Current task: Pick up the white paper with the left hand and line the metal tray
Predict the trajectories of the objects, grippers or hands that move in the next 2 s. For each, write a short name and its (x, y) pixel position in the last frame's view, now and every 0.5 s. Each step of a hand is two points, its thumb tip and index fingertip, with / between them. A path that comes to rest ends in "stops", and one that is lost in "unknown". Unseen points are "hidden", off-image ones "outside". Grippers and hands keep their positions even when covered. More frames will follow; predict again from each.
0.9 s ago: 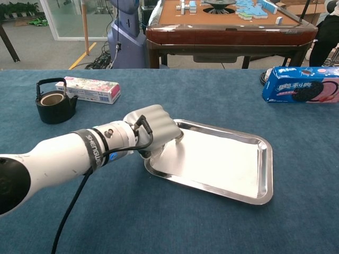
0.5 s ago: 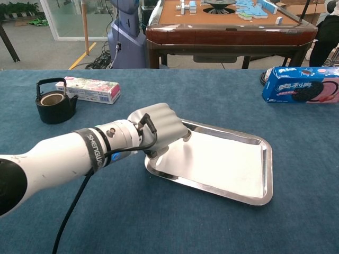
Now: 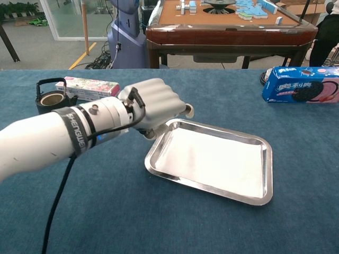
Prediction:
left robot hand: (166, 127)/(190, 116) (95, 62)/(121, 53) (22, 86)/(52, 55) outside outside

